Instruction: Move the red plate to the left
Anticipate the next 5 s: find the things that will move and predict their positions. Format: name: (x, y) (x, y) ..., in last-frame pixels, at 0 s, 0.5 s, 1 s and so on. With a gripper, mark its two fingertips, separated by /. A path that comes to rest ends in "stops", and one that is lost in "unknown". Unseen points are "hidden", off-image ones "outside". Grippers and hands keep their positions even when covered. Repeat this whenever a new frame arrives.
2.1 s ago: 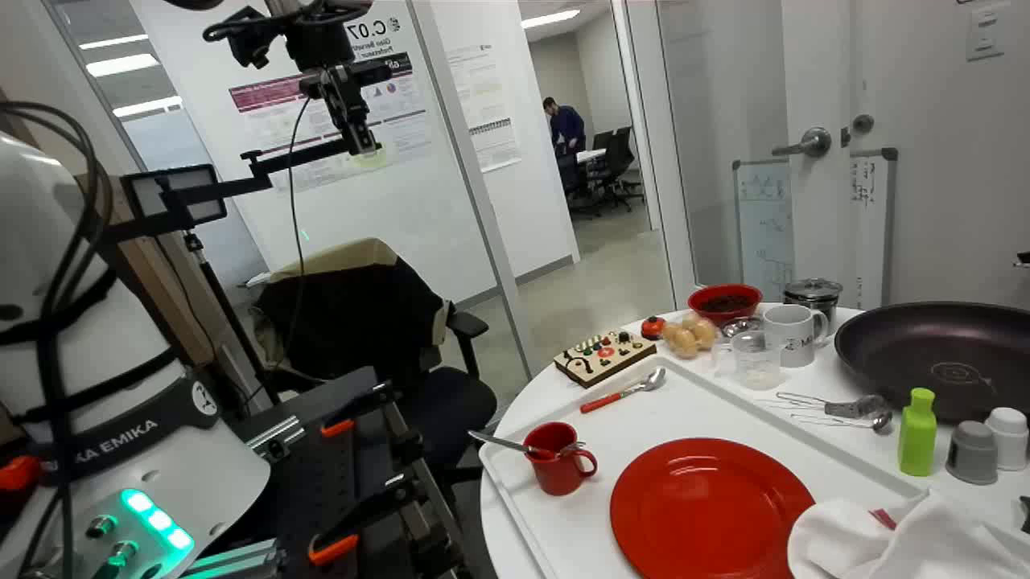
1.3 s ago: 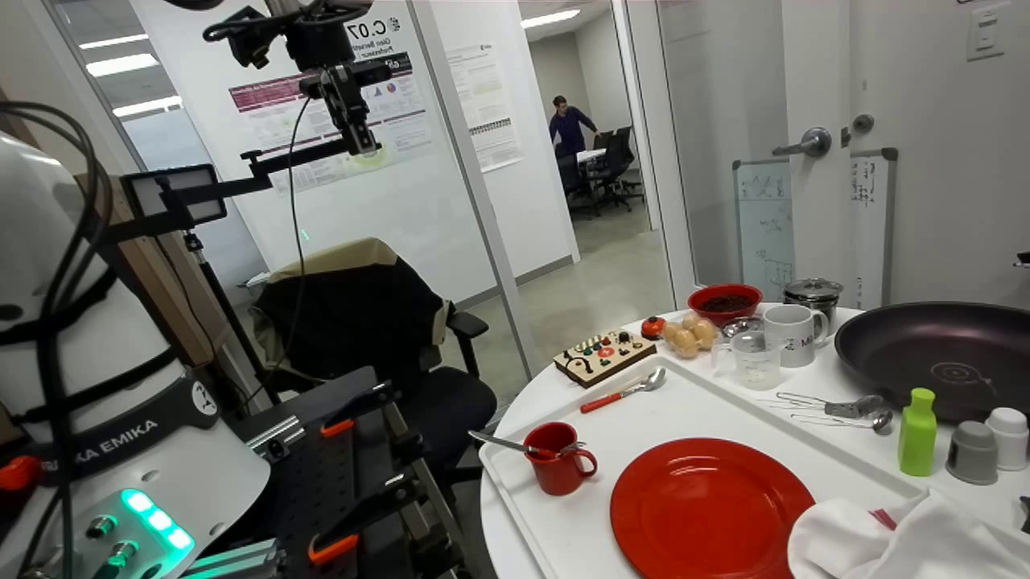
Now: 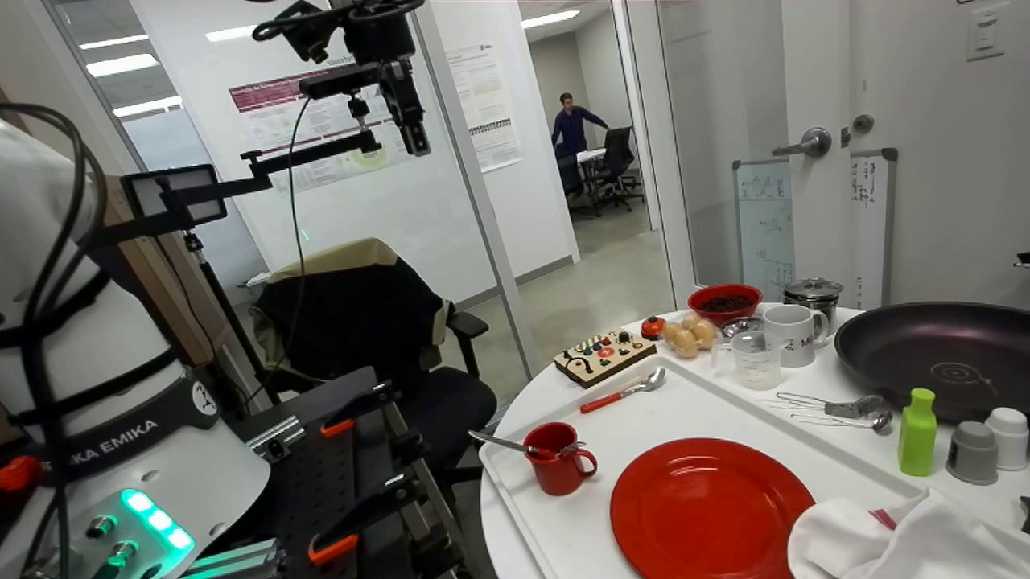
gripper: (423, 156)/(415, 154) (486, 153)/(477, 149) (553, 159)/(540, 154) (617, 194)/(597, 183) (667, 235)/(642, 219) (703, 267)/(675, 247) (709, 267)/(682, 247) (702, 279)/(677, 257) (692, 328)/(673, 298) (700, 389)/(684, 352) (717, 453)/(694, 408)

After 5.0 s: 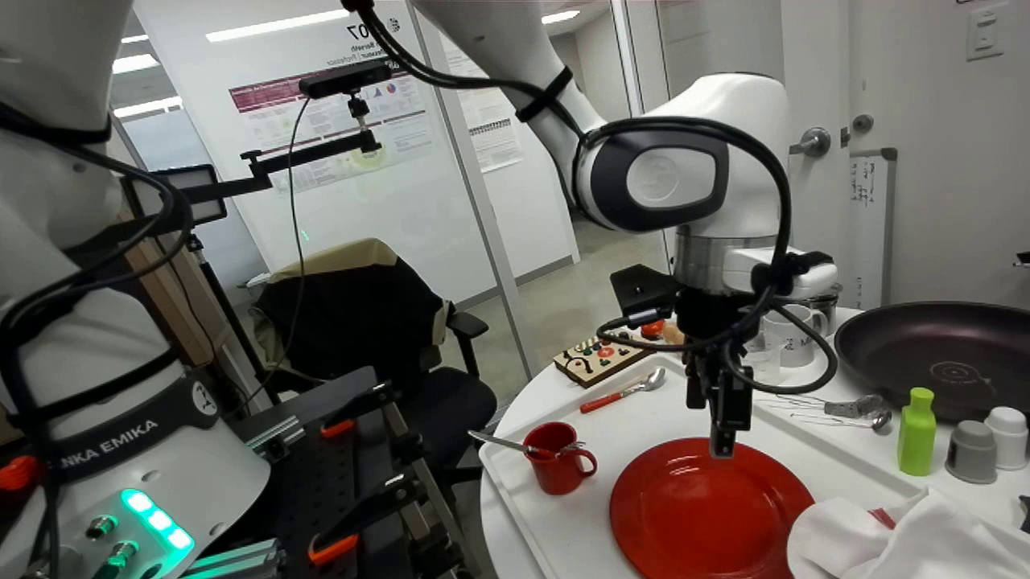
gripper: (717, 453)/(694, 408) (740, 490)/(706, 442) (757, 517)/(718, 467) (782, 535)/(738, 483) (782, 537)/(738, 484) (782, 538)/(737, 485) (784, 571)/(740, 510) outside/(725, 563) outside/(719, 558) outside/(708, 537) (737, 572)/(699, 515)

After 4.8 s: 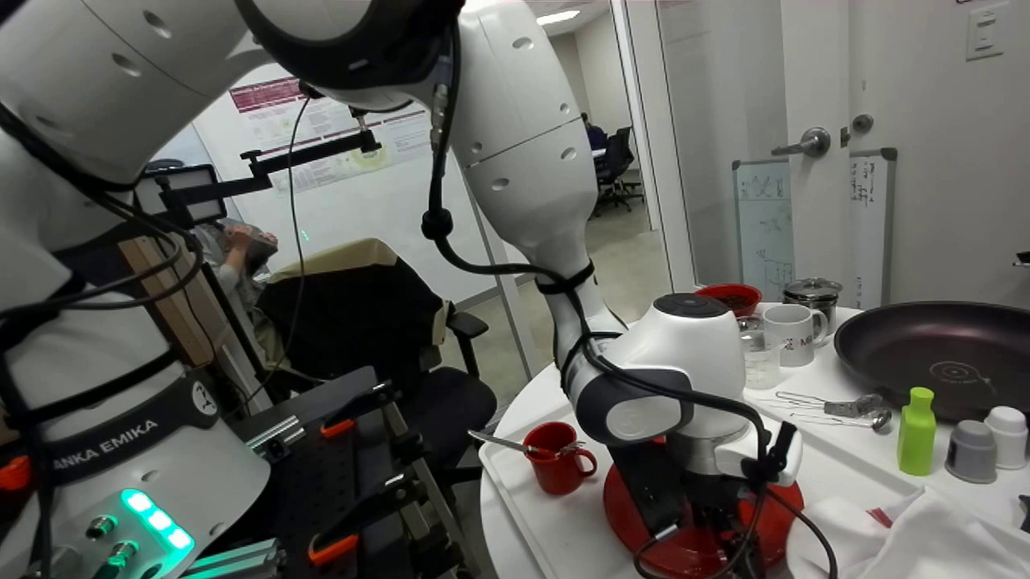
red plate: (703, 503) (694, 491) (694, 491) (694, 491) (694, 489) (694, 488) (693, 486) (692, 486) (692, 486) (692, 484) (692, 476)
gripper: outside/(701, 526) (732, 546)/(695, 495) (715, 522)/(679, 476) (734, 538)/(695, 487) (743, 574)/(703, 516) outside/(685, 533) outside/(671, 526) (695, 565)/(660, 514) (697, 561)/(661, 511) (698, 557)/(662, 509) (704, 546)/(667, 500)

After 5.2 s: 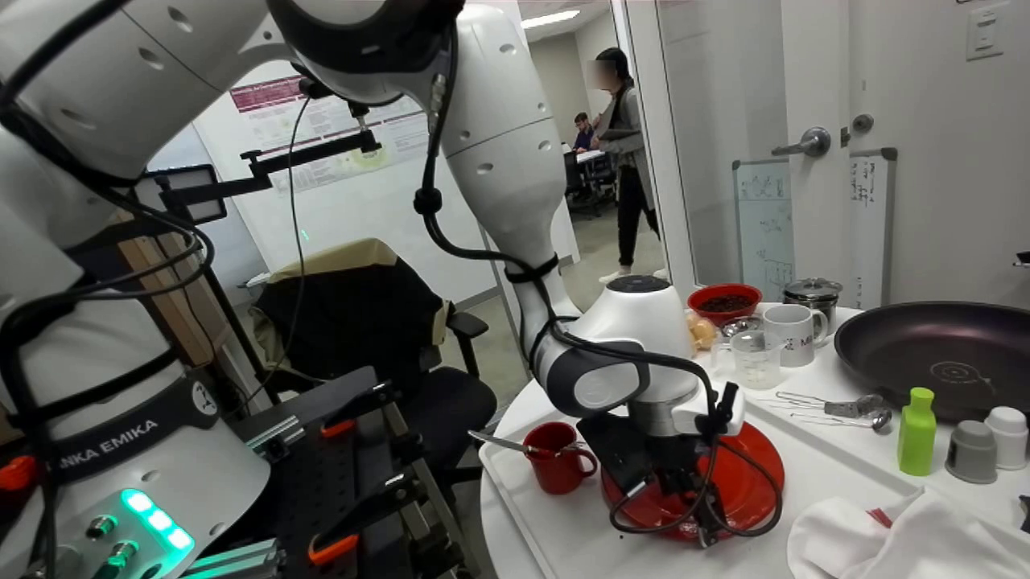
red plate: (692, 473) (689, 465) (686, 455) (684, 445) (679, 437) stops
gripper: (706, 540)/(668, 495) (703, 529)/(666, 486) (696, 517)/(660, 476) (691, 501)/(655, 464) (685, 489)/(648, 455) (682, 483)/(646, 451) (692, 481)/(653, 452) (676, 484)/(635, 459) (648, 491)/(607, 465) (655, 443)/(609, 426) (605, 466)/(563, 445)

